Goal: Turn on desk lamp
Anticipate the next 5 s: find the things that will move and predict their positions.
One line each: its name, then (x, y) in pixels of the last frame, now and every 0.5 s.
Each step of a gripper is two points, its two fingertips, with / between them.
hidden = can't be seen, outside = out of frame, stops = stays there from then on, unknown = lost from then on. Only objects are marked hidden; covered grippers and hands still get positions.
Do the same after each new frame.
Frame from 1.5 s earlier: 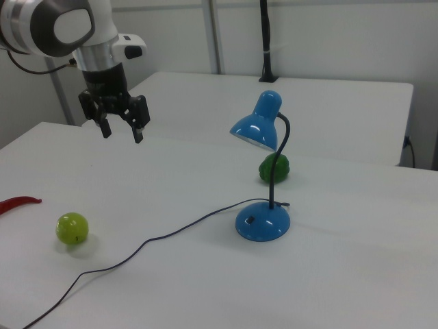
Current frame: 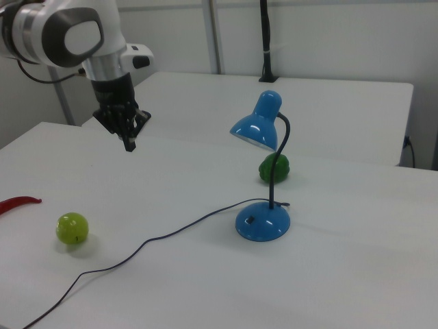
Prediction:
gripper: (132, 149)/(132, 149) (151, 175)/(150, 175) (182, 200)/(182, 200) (203, 219)/(202, 219) (225, 222)/(225, 222) (243, 215)/(242, 215) (250, 214)/(250, 214) (255, 215)/(255, 215) stops

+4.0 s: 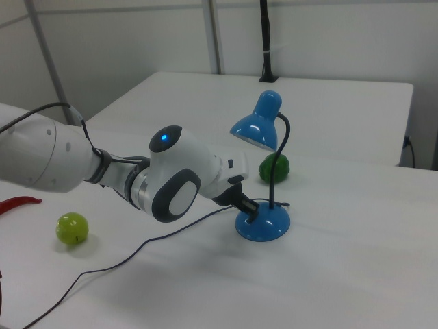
gripper: (256, 215)/(255, 214) (255, 216)/(255, 216) (253, 216)/(253, 216) (253, 218)/(253, 218) (254, 218)/(254, 218) (256, 217)/(256, 217) (260, 217)/(260, 217) (263, 216)/(263, 216) (265, 213)/(264, 213) stops

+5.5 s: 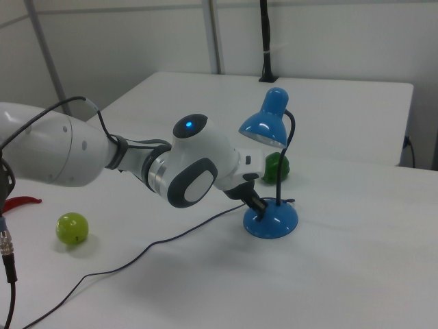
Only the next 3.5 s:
gripper: (263, 213)/(262, 212) (262, 213)/(262, 213) (264, 215)/(264, 214) (265, 213)/(265, 213) (244, 212)/(244, 212) (210, 225)/(204, 222) (172, 192)/(147, 179) (124, 141)/(94, 128)

